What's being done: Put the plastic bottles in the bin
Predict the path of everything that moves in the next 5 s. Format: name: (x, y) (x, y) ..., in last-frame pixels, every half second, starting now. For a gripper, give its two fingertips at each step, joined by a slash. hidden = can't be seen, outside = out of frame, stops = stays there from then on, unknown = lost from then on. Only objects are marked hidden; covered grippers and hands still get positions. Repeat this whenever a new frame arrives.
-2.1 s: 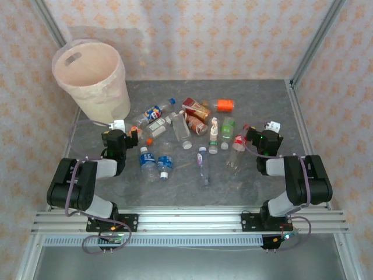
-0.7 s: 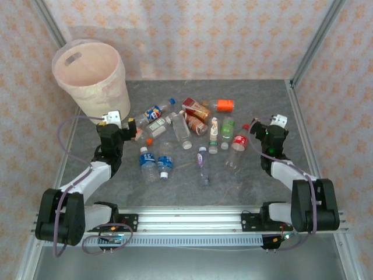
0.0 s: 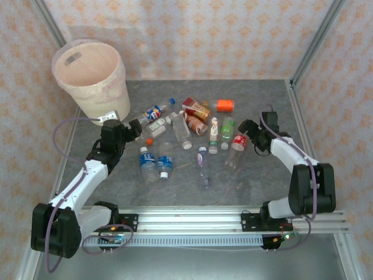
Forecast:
clear cola bottle with red label: (237, 148) (238, 148) (239, 144) (235, 136) (228, 127) (222, 118) (219, 116) (184, 100) (141, 74) (97, 47) (89, 42)
robot's left gripper: (115, 130)/(134, 122) (118, 132)/(137, 124) (130, 134)/(148, 128) (186, 125)/(203, 130) (213, 132)/(227, 140) (215, 133)/(224, 139) (212, 125)/(219, 129) (178, 112)/(186, 113) (97, 55)/(109, 52) (76, 50)/(85, 45) (97, 62)/(105, 58)
robot's right gripper: (243, 128)/(257, 140) (237, 136)/(250, 147) (242, 133)/(250, 141) (222, 110)/(230, 115) (217, 109)/(225, 114) (217, 108)/(225, 115) (219, 101)/(229, 110) (236, 96)/(249, 103) (239, 106)/(252, 114) stops

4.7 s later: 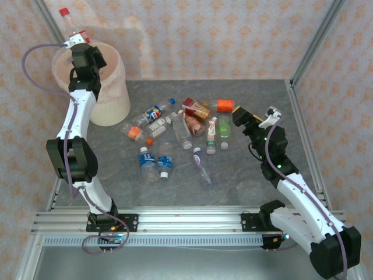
clear cola bottle with red label: (80, 36) (95, 46) (107, 53) hidden hidden hidden hidden hidden hidden hidden hidden
bottle with green label: (224, 131) (224, 131) (224, 131) (224, 131) (224, 131) (225, 131) (229, 131) (232, 127) (224, 121) (212, 125) (204, 122)
robot's left gripper: (84, 54)/(92, 50) (99, 65)/(109, 60) (100, 65)/(116, 57) (97, 59)/(117, 51) (135, 89)/(156, 84) (134, 115)/(154, 108) (142, 115)/(161, 109) (155, 114)/(174, 110) (183, 114)/(200, 112) (196, 111)/(212, 110) (199, 111)/(212, 110)
robot's right gripper: (238, 107)/(252, 115) (237, 108)/(251, 116) (234, 111)/(249, 120) (226, 132)/(243, 139) (222, 134)/(237, 140) (219, 128)/(233, 134) (222, 133)/(236, 137) (231, 132)/(241, 134) (216, 125)/(225, 126) (203, 129)/(211, 128) (200, 129)/(207, 127)

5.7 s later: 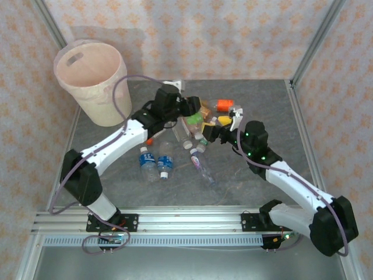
bottle with green label: (193, 118) (135, 83) (85, 60) hidden hidden hidden hidden hidden hidden hidden hidden
clear tea bottle with white and green label: (207, 135) (207, 135) (207, 135) (207, 135) (207, 135) (207, 135) (207, 135) (208, 134) (209, 132) (214, 130) (223, 130)
robot's left gripper: (188, 103)/(198, 101) (119, 71)/(133, 67) (61, 48)/(76, 41) (62, 62)/(74, 55) (62, 75)/(78, 63) (63, 76)/(82, 61) (87, 77)/(107, 62) (119, 103)/(138, 93) (118, 107)/(137, 96) (119, 108)/(138, 97) (123, 108)/(142, 98)
robot's right gripper: (203, 124)/(218, 118) (228, 119)/(246, 125) (231, 117)/(249, 125) (231, 120)/(249, 128) (230, 121)/(248, 129) (224, 129)/(241, 135) (205, 133)/(222, 141) (198, 140)/(212, 147) (200, 141)/(212, 147) (211, 139)/(219, 144) (219, 141)/(226, 144)

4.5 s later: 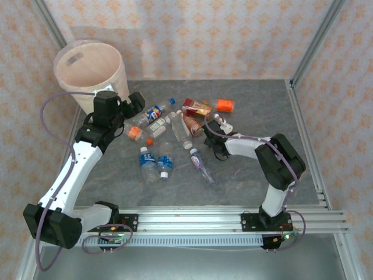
clear tea bottle with white and green label: (214, 130) (223, 130) (227, 125) (212, 119) (205, 113) (202, 111) (195, 117) (190, 114) (164, 103) (132, 86) (85, 64)
robot's left gripper: (119, 108)/(138, 97) (123, 108)/(142, 98) (142, 108)/(160, 101) (175, 109)/(193, 108) (185, 104)/(200, 101) (189, 107)/(203, 105) (190, 104)/(201, 103) (185, 102)/(195, 101) (154, 91)/(165, 89) (115, 74)/(130, 71) (66, 53)/(82, 47)
robot's right gripper: (211, 140)/(219, 144) (219, 141)/(226, 144) (221, 133)/(228, 134) (205, 132)/(211, 131) (197, 126)/(204, 125) (195, 125)/(201, 124) (191, 131)/(197, 128) (191, 128)/(206, 121) (214, 116)/(234, 119) (221, 118)/(240, 125) (221, 118)/(239, 125)

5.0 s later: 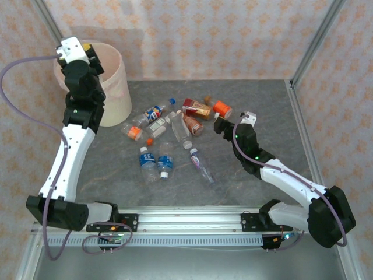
clear tea bottle with white and green label: (85, 64) (67, 64) (85, 66) hidden hidden hidden hidden hidden hidden hidden hidden
slim clear bottle with purple label: (202, 167) (202, 167) (202, 167) (202, 167) (202, 167) (202, 167) (202, 167) (207, 159) (201, 148) (189, 137) (176, 125)
robot's left gripper: (67, 53)/(82, 47) (49, 57)/(62, 50) (74, 65)/(85, 58) (75, 73)/(94, 60) (105, 64)/(127, 55) (142, 102)/(161, 97) (127, 119)/(146, 111) (130, 122)/(149, 114) (150, 118)/(166, 113) (168, 117)/(181, 114) (173, 116)/(183, 114)
robot's right gripper: (221, 118)/(239, 125) (218, 119)/(236, 125) (219, 118)/(237, 124) (218, 125)/(237, 129) (206, 150)/(225, 149) (197, 165)/(216, 160) (201, 177)/(218, 172) (208, 173)/(220, 170) (197, 151)/(207, 148) (175, 134)/(183, 131) (169, 136)/(176, 132)

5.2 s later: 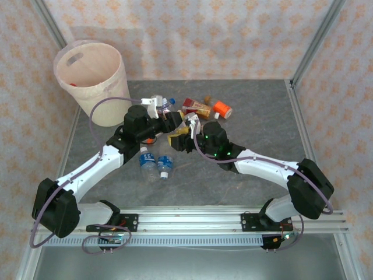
slim clear bottle with purple label: (171, 121) (169, 115) (141, 87) (106, 66) (71, 48) hidden hidden (95, 90) stops
robot's left gripper: (175, 115)/(182, 114) (169, 110)/(177, 108) (137, 77)/(147, 75) (79, 46)/(90, 39) (63, 43)/(72, 36) (65, 55)/(82, 41) (65, 57)/(83, 40) (110, 97)/(132, 85) (122, 155)/(144, 147) (136, 166)/(155, 159) (137, 171)/(153, 165)
robot's right gripper: (169, 137)/(176, 132) (170, 135)/(184, 125) (191, 122)/(211, 118) (200, 119)/(221, 118) (202, 118)/(224, 118) (207, 119)/(229, 120) (217, 120)/(237, 125) (218, 120)/(237, 126) (217, 122)/(236, 127) stops

